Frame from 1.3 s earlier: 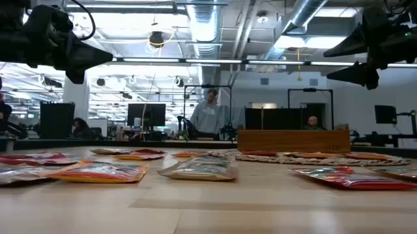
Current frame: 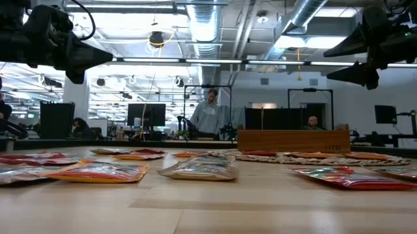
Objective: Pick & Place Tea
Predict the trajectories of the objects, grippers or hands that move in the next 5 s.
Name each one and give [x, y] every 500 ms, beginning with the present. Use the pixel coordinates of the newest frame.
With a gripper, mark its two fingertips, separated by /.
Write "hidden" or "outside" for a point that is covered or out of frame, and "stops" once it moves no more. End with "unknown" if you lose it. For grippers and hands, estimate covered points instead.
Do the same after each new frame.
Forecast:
robot's right gripper: [323, 58]/[327, 77] [323, 58]/[327, 77] [323, 58]/[327, 77] [323, 58]/[327, 77] [323, 55]/[326, 76] [322, 43]/[324, 66] [324, 25]/[325, 47] [321, 49]/[326, 62] [325, 35]/[325, 51] [316, 26]/[317, 44] [315, 25]/[316, 43]

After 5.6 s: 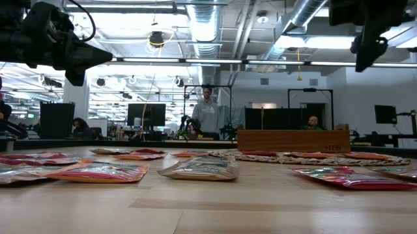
robot's right gripper: [367, 49]/[360, 72] [352, 61]/[384, 78] [349, 84]/[391, 93] [338, 106]/[382, 110] [335, 114]/[378, 118] [327, 131]/[369, 137] [332, 148]/[375, 153] [336, 155]/[379, 158] [340, 155]/[380, 158] [341, 155]/[379, 158] [343, 155]/[375, 158]

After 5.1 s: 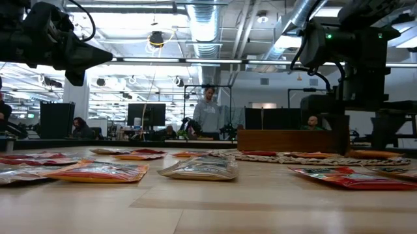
yellow-orange tea packet: [373, 154] [376, 154] [378, 154] [380, 155] [378, 153] [370, 147] [354, 139] [332, 117] [325, 99] [325, 106] [326, 114]
orange tea packet: [311, 155] [313, 155] [316, 155] [320, 155] stops
red tea packet: [259, 153] [261, 153] [264, 153] [267, 153] stops
robot's right gripper: [344, 155]/[374, 158] [350, 156]/[366, 157] [351, 155]/[359, 156] [352, 156]/[352, 156] [352, 155]/[352, 155] [343, 147]/[343, 147] [332, 129]/[332, 129] [320, 100]/[320, 100] [324, 66]/[324, 66] [325, 77]/[325, 77] [318, 95]/[318, 95]

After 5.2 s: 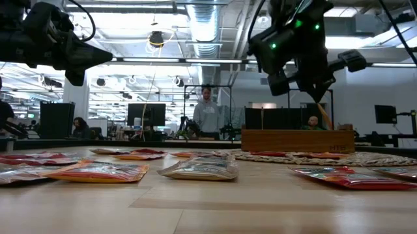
yellow-orange tea packet: [326, 118] [323, 119] [326, 123] [328, 126] [326, 128] [324, 131] [321, 132] hidden hidden hidden hidden
robot's right gripper: [318, 101]/[318, 101] [314, 102]/[314, 102] [319, 105]/[319, 105] [322, 109]/[322, 109] [320, 110]/[320, 110] [316, 119]/[316, 119] [313, 121]/[313, 121] [308, 122]/[317, 120] [312, 113]/[321, 111] [296, 83]/[306, 82] [322, 66]/[334, 68]

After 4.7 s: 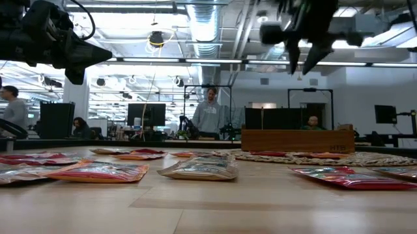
orange tea packet: [321, 155] [321, 155] [321, 155] [321, 155] [321, 155] [321, 155] [321, 155] [321, 155] [320, 155] [323, 155] [332, 155]
robot's right gripper: [294, 73]/[304, 73] [334, 68]/[348, 70] [334, 69]/[348, 71] [306, 76]/[345, 80] [309, 120]/[345, 115] [323, 109]/[359, 108] [312, 133]/[348, 138] [316, 148]/[352, 151] [310, 156]/[346, 159] [317, 157]/[346, 159] [329, 158]/[348, 159]

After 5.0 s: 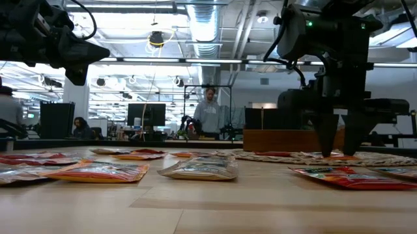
orange tea packet: [332, 155] [337, 155] [339, 150] [333, 155] [339, 155] [339, 156] [342, 155] [346, 155] [354, 154] [349, 115] [336, 78]
woven placemat: [319, 158] [322, 158] [323, 158] [323, 158] [323, 158] [323, 158] [323, 158] [325, 158] [331, 158] stops
red tea packet: [273, 154] [278, 154] [280, 154] [280, 154] [280, 154] [280, 154] [280, 154] [282, 154] [291, 155] stops
robot's right gripper: [329, 158]/[348, 159] [334, 158]/[347, 158] [341, 144]/[353, 145] [343, 142]/[354, 142] [331, 155]/[361, 157] [333, 158]/[360, 161] [343, 162]/[357, 163] [347, 161]/[355, 162] [361, 156]/[362, 156] [352, 128]/[352, 128] [339, 78]/[339, 78]

